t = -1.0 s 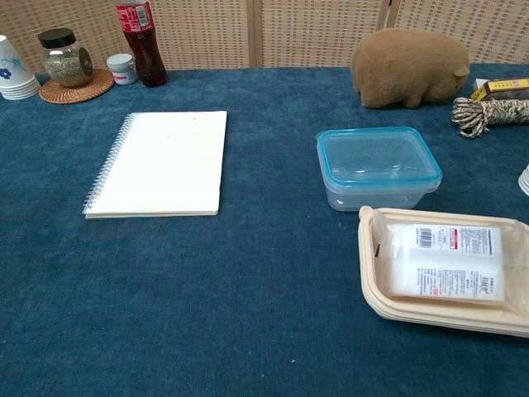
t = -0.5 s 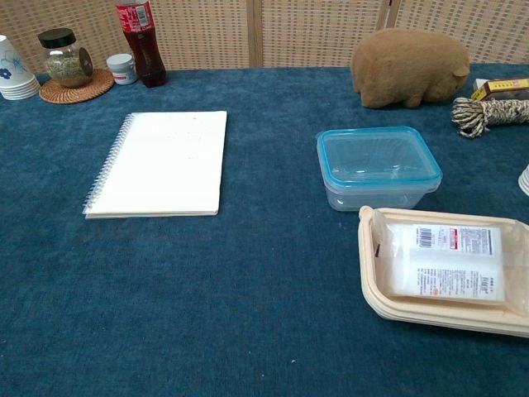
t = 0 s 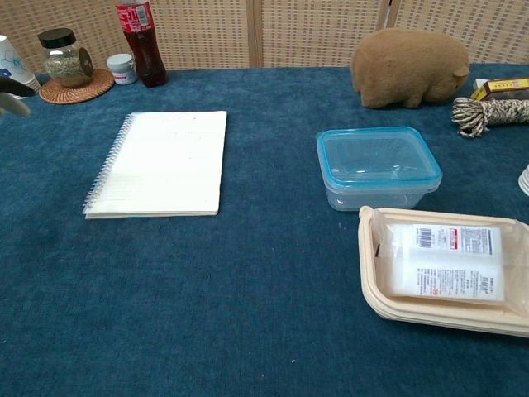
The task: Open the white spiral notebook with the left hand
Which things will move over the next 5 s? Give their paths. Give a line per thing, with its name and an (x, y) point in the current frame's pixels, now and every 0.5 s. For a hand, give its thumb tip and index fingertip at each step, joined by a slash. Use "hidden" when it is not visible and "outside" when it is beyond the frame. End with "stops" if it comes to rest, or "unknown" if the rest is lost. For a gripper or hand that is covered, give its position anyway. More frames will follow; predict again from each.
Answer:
white spiral notebook: (162, 164) (162, 164) (162, 164) (162, 164) (162, 164) (162, 162) (157, 155) (146, 146) (126, 142) (102, 148) (99, 155)
five-fingered robot hand: (0, 182)/(35, 93) (110, 205)/(154, 119) (164, 215)/(207, 136) (190, 219)/(232, 145) (200, 216)/(239, 149) (204, 212)/(239, 149) (195, 192)/(222, 130) (144, 158)/(154, 89) (95, 136)/(89, 61) outside outside

